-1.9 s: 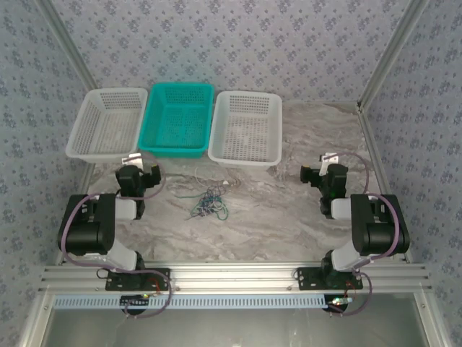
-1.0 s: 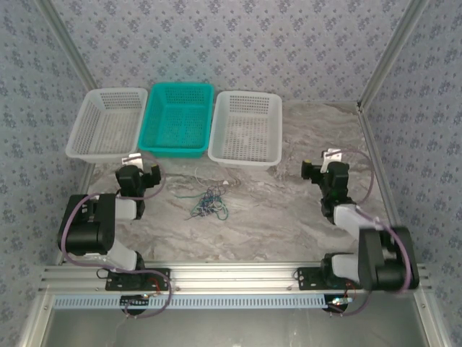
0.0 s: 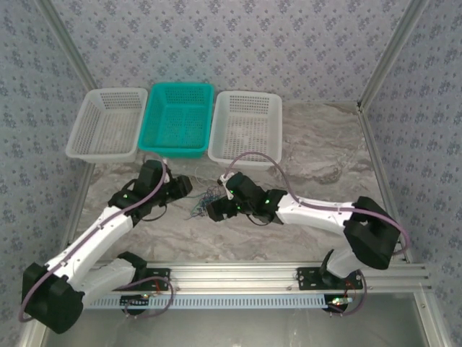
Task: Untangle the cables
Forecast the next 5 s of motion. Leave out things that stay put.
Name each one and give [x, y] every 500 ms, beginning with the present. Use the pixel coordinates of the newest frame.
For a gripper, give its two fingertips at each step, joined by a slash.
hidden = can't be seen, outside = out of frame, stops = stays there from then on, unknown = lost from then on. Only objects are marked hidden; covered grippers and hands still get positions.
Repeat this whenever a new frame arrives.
green cable: [206, 203] [206, 203] [207, 196] [210, 196] [216, 204] [219, 208] [221, 206] [219, 202] [211, 193] [210, 191] [206, 172]
green cable: [210, 207] [210, 207] [216, 204] [224, 203] [234, 205] [241, 206] [242, 204] [241, 199] [237, 189] [244, 197] [250, 202]
black cable: [209, 200] [209, 202] [219, 197] [227, 196] [235, 197] [240, 198] [241, 196] [241, 191] [237, 181] [244, 190] [248, 195]
purple cable: [210, 202] [210, 202] [219, 200] [227, 200] [234, 202] [238, 203] [240, 200] [239, 196] [232, 187] [239, 197] [243, 203]
white cable: [209, 188] [211, 191] [219, 191] [226, 193] [234, 196] [239, 198] [240, 197] [241, 193] [237, 185] [244, 193] [248, 197]
robot's left gripper: [178, 188]/[188, 183] [198, 206]/[199, 206] [199, 199]/[199, 199] [170, 189]/[170, 189] [189, 202]/[201, 199] [210, 187]/[224, 203] [219, 193]/[222, 202] [225, 195]/[225, 196] [199, 179]/[199, 179] [191, 170]/[191, 170] [198, 173]/[198, 173]
robot's right gripper: [210, 208]/[230, 197] [211, 207]/[229, 198] [232, 195]/[233, 195] [267, 200]/[267, 200] [247, 198]/[257, 196] [245, 195]/[257, 191] [246, 194]/[258, 189] [236, 202]/[253, 194] [256, 192]/[256, 192] [263, 207]/[270, 207] [253, 185]/[273, 183]

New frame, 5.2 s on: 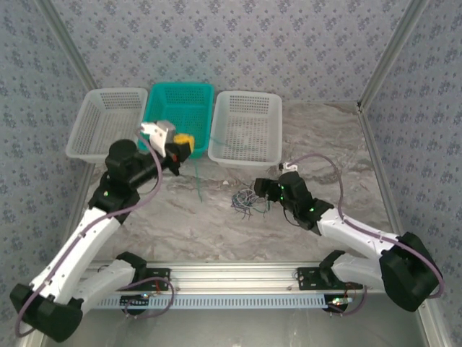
green cable: [204, 156] [229, 122] [230, 139] [234, 144] stops
green cable: [252, 203] [252, 203] [252, 203] [252, 203] [248, 204] [239, 206] [232, 207] [232, 211] [234, 210] [232, 204] [231, 200]
black cable: [248, 195] [250, 195] [250, 195] [250, 195] [245, 198] [237, 203] [228, 208] [226, 216] [226, 219] [222, 211] [221, 208]
purple cable: [243, 203] [243, 203] [243, 203] [243, 203] [240, 202] [232, 201] [224, 200] [223, 200] [227, 196] [228, 189] [228, 185]
white cable: [248, 197] [250, 197] [250, 197] [250, 197] [247, 199] [241, 200] [233, 198] [229, 198] [230, 196] [229, 190] [228, 186]
robot's left gripper: [193, 139]/[193, 139] [221, 102]/[221, 102] [226, 106]/[238, 110] [216, 125]/[230, 132] [216, 179]/[233, 188] [226, 191]/[236, 195] [212, 185]/[212, 185] [219, 190]/[220, 190] [224, 186]/[224, 186] [198, 177]/[208, 179] [206, 189]/[211, 188]
robot's right gripper: [259, 180]/[278, 182] [273, 186]/[292, 190] [275, 193]/[294, 195] [263, 192]/[282, 194] [259, 198]/[259, 198] [249, 198]/[250, 198] [276, 195]/[277, 195] [255, 196]/[269, 193] [229, 204]/[232, 202] [236, 201]/[236, 201] [235, 194]/[235, 194]

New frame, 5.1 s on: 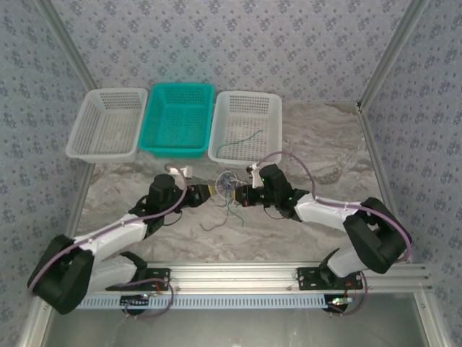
green cable: [231, 200] [235, 194] [238, 188] [239, 187] [239, 186] [235, 184] [230, 182] [193, 166] [210, 152] [228, 138] [243, 129]
black cable: [221, 207] [223, 201] [225, 196] [226, 195] [228, 191] [231, 185] [234, 189] [249, 203] [258, 190] [264, 181] [264, 181]
purple cable: [228, 184] [230, 180] [233, 177] [234, 176] [235, 174] [239, 172] [245, 176] [270, 194] [277, 194] [283, 194] [283, 194]
white cable: [227, 185] [230, 183] [233, 181] [235, 180] [236, 180] [237, 179] [242, 182] [267, 200] [279, 197] [289, 196] [290, 198]
robot's left gripper: [208, 189]/[211, 189] [225, 196]/[230, 194] [228, 191]/[233, 190] [228, 188]/[233, 188] [234, 187]/[235, 187] [231, 187]/[237, 187] [223, 181]/[223, 181] [180, 177]/[180, 177] [198, 183]/[198, 183] [213, 134]/[213, 134] [237, 117]/[238, 118]
robot's right gripper: [234, 194]/[235, 194] [233, 191]/[233, 191] [235, 190]/[236, 190] [235, 191]/[235, 191] [236, 189]/[236, 189] [237, 180]/[237, 180] [251, 181]/[251, 181] [289, 205]/[290, 205] [277, 189]/[292, 191] [280, 183]/[297, 187] [287, 184]/[304, 188]

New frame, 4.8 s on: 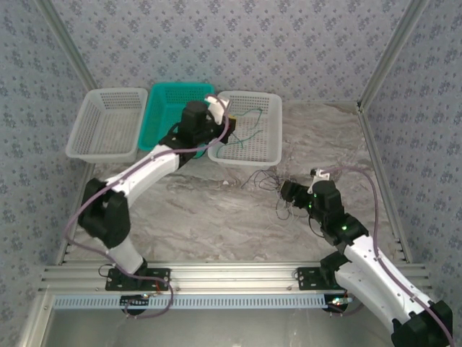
green cable: [243, 126] [245, 137] stops
black cable: [264, 181] [264, 181] [264, 181] [264, 181] [254, 185] [250, 201] [250, 201] [243, 204] [235, 208] [234, 206] [235, 203]
purple cable: [283, 194] [283, 194] [283, 194] [280, 193] [263, 192] [258, 202] [258, 202] [252, 208] [244, 213] stops
white cable: [290, 198] [290, 198] [289, 198] [283, 198] [270, 194] [267, 196] [269, 194] [262, 195] [253, 197] stops
robot's left gripper: [234, 120]/[235, 120] [230, 119]/[240, 123] [228, 150]/[238, 155] [219, 169]/[230, 173] [223, 167]/[234, 173] [258, 184]/[264, 193] [272, 197]/[272, 197] [263, 181]/[263, 181] [252, 171]/[252, 171] [253, 173]/[253, 173] [221, 168]/[235, 174]
robot's right gripper: [286, 183]/[303, 187] [290, 186]/[308, 192] [283, 193]/[298, 199] [287, 189]/[287, 189] [270, 175]/[270, 175] [266, 174]/[266, 174] [272, 170]/[273, 170] [302, 188]/[307, 192] [280, 183]/[293, 182] [256, 184]/[271, 175] [287, 174]/[288, 174]

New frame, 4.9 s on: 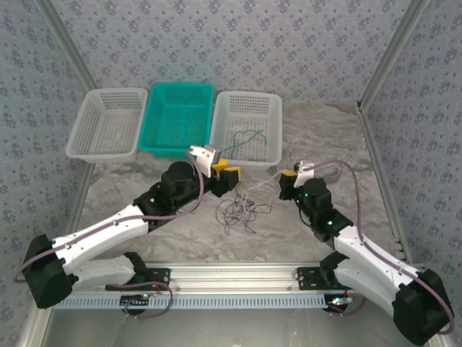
black cable: [235, 204] [234, 201] [234, 200] [233, 197] [231, 191] [229, 190] [238, 193] [249, 199] [241, 205] [242, 205] [242, 195]
purple cable: [243, 214] [243, 214] [243, 214] [242, 214] [239, 213] [233, 215] [241, 215] [249, 213] [253, 210] [252, 209] [250, 205]
white cable: [251, 199] [253, 198] [251, 200] [246, 203] [241, 205] [237, 209] [247, 212] [257, 213] [258, 210] [257, 210] [253, 196]
robot's left gripper: [228, 162]/[239, 169] [202, 182]/[218, 185] [187, 181]/[203, 177] [207, 171]/[207, 171] [221, 142]/[221, 142] [210, 128]/[210, 128] [151, 121]/[152, 121] [157, 181]/[170, 178] [189, 180]/[203, 189] [237, 176]/[246, 187] [245, 176]/[245, 176]
robot's right gripper: [282, 173]/[283, 172] [289, 176]/[289, 176] [286, 180]/[291, 181] [282, 181]/[298, 183] [243, 169]/[262, 159] [226, 180]/[237, 173] [249, 191]/[252, 190] [261, 183]/[261, 183] [254, 179]/[254, 179] [247, 182]/[247, 182] [255, 180]/[258, 179]

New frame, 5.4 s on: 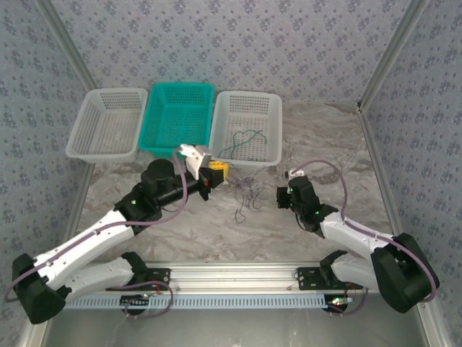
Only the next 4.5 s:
black cable: [242, 187] [213, 198] [220, 199] [225, 196] [207, 159] [166, 140] [177, 133] [187, 127] [189, 127] [192, 126]
purple cable: [248, 201] [219, 211] [224, 212] [230, 217] [246, 212] stops
white cable: [250, 184] [220, 196] [224, 203] [231, 211] [247, 206] stops
robot's left gripper: [227, 166]/[227, 166] [216, 165]/[216, 165] [229, 171]/[229, 171] [228, 163]/[228, 163] [168, 127]/[169, 127] [146, 83]/[147, 83] [156, 60]/[156, 60] [159, 105]/[173, 100] [194, 133]/[208, 139] [209, 181]/[222, 186]
robot's right gripper: [280, 189]/[283, 189] [255, 188]/[265, 184] [217, 201]/[225, 190] [220, 191]/[223, 189] [247, 187]/[251, 186] [244, 182]/[254, 179] [258, 178]/[274, 170] [260, 185]/[278, 177] [257, 184]/[275, 180] [246, 195]/[261, 193]

